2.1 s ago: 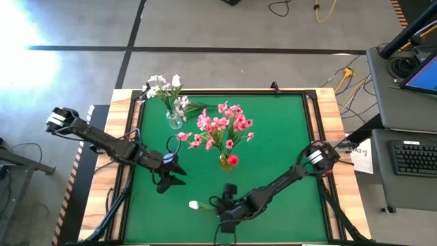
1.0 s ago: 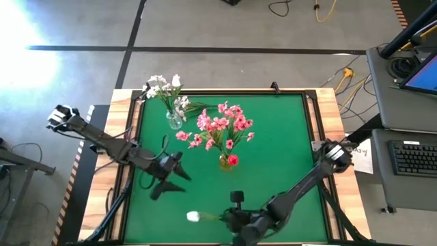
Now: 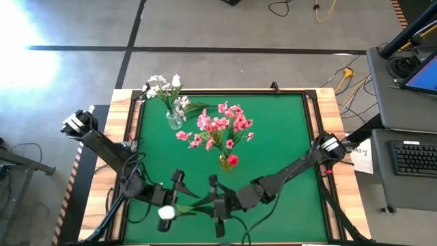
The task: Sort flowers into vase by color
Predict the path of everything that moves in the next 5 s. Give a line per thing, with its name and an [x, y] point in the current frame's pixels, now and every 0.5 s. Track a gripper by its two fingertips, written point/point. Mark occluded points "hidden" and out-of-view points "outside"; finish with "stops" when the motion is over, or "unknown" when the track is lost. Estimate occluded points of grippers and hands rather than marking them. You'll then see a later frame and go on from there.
white tulip: [180, 210] [178, 201] [172, 180] [163, 165] [157, 142] [155, 128] [154, 122] [155, 119] [157, 116] [158, 113] [158, 110]
robot's left gripper: [199, 200]/[195, 215] [196, 199]/[195, 203] [189, 188]/[189, 188] [178, 172]/[178, 172] [168, 146]/[168, 146] [164, 130]/[164, 130] [163, 125]/[163, 125] [162, 119]/[162, 119] [166, 124]/[166, 124] [166, 127]/[166, 127] [167, 122]/[167, 122]
robot's right gripper: [190, 208]/[190, 208] [189, 206]/[189, 204] [190, 202]/[191, 192] [192, 201]/[193, 188] [200, 199]/[200, 185] [212, 194]/[212, 180] [216, 192]/[216, 179] [228, 200]/[226, 187] [243, 194]/[239, 181] [248, 192]/[244, 179] [256, 181]/[251, 167]

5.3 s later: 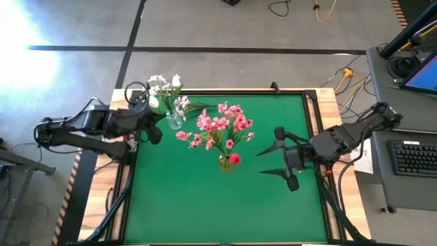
white tulip: [158, 109] [157, 96] [161, 89] [159, 89] [163, 89] [166, 87] [167, 89] [168, 92] [169, 94] [169, 95] [172, 97]
robot's left gripper: [165, 114]/[165, 114] [163, 98]/[163, 98] [166, 91]/[166, 91] [165, 92]/[165, 92] [170, 93]/[170, 93] [169, 91]/[169, 91] [170, 93]/[170, 93] [171, 95]/[171, 95] [172, 98]/[172, 98] [172, 99]/[172, 99] [167, 99]/[171, 103]

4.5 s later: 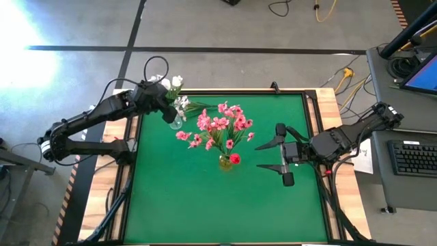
white tulip: [169, 95] [172, 97] [177, 102] stops
white blossom sprig: [160, 96] [160, 96] [159, 96] [156, 98] [152, 103] [146, 110] [142, 111] [150, 110] [154, 108] [158, 106] [161, 105]
robot's left gripper: [172, 99]/[172, 99] [167, 99]/[171, 103] [165, 98]/[170, 103] [162, 94]/[167, 100] [161, 93]/[166, 99] [162, 98]/[164, 106] [160, 100]/[162, 108] [171, 100]/[174, 107] [177, 103]/[181, 115] [176, 108]/[175, 124] [181, 110]/[176, 126]
robot's right gripper: [256, 164]/[254, 150] [256, 164]/[254, 150] [255, 158]/[255, 144] [253, 147]/[255, 134] [251, 123]/[256, 111] [253, 104]/[259, 96] [250, 105]/[256, 97] [250, 106]/[256, 98] [249, 108]/[255, 101] [247, 103]/[253, 95] [245, 99]/[251, 91]

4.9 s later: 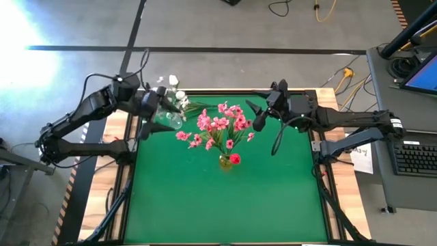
white blossom sprig: [161, 105] [160, 107] [159, 109] [158, 110] [160, 108] [160, 108] [160, 108] [161, 107] [157, 108] [150, 105] [139, 96]
robot's left gripper: [180, 113]/[175, 130] [181, 104]/[178, 119] [180, 96]/[180, 110] [177, 109]/[175, 125] [178, 115]/[176, 130] [176, 114]/[175, 130] [175, 115]/[174, 131] [176, 114]/[175, 131] [174, 105]/[176, 120] [171, 97]/[173, 112] [146, 79]/[146, 97]
robot's right gripper: [246, 100]/[252, 91] [243, 91]/[249, 82] [215, 96]/[220, 85] [202, 92]/[207, 81] [204, 94]/[208, 83] [204, 95]/[209, 84] [205, 95]/[209, 84] [205, 96]/[210, 85] [205, 96]/[210, 85] [200, 100]/[203, 88] [196, 102]/[198, 90]

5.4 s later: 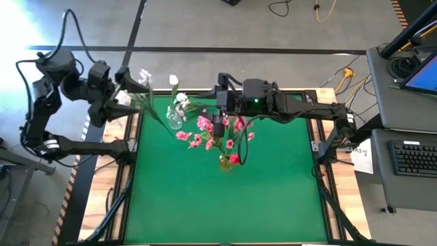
white blossom sprig: [141, 103] [158, 113] [171, 117] [178, 114] [175, 102] [174, 104] [173, 104] [174, 96] [183, 88] [183, 109] [179, 147]
robot's left gripper: [150, 92]/[140, 110] [160, 109]/[141, 130] [172, 126]/[149, 146] [180, 128]/[159, 148] [178, 128]/[157, 148] [168, 129]/[146, 149] [159, 132]/[137, 151] [148, 129]/[126, 151] [152, 114]/[140, 139] [171, 129]/[162, 151] [178, 140]/[168, 160]
robot's right gripper: [193, 111]/[194, 99] [192, 120]/[194, 104] [181, 126]/[184, 106] [175, 127]/[179, 108] [175, 114]/[176, 110] [175, 112]/[175, 111] [176, 110]/[176, 109] [176, 106]/[176, 106] [185, 90]/[185, 90] [185, 117]/[185, 116] [185, 152]/[184, 152]

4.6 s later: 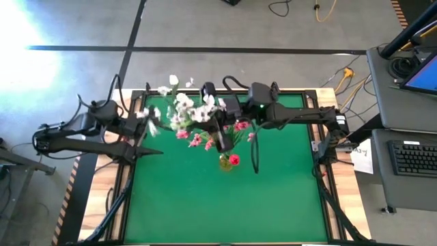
white blossom sprig: [182, 115] [178, 154] [179, 168] [180, 181] [180, 180] [181, 179] [180, 178] [174, 170] [158, 152] [139, 121] [135, 106]
robot's left gripper: [172, 131]/[163, 152] [179, 145]/[169, 165] [182, 165]/[168, 184] [196, 168]/[184, 188] [192, 168]/[189, 191] [200, 175]/[198, 197] [202, 177]/[202, 186] [201, 177]/[201, 177] [182, 157]/[182, 157] [156, 116]/[157, 116] [160, 103]/[160, 103]
robot's right gripper: [187, 123]/[187, 123] [184, 159]/[184, 159] [181, 169]/[181, 168] [187, 189]/[186, 189] [187, 187]/[187, 187] [186, 186]/[186, 185] [185, 182]/[185, 181] [186, 186]/[185, 175] [195, 185]/[192, 168] [207, 181]/[204, 163] [222, 160]/[219, 142]

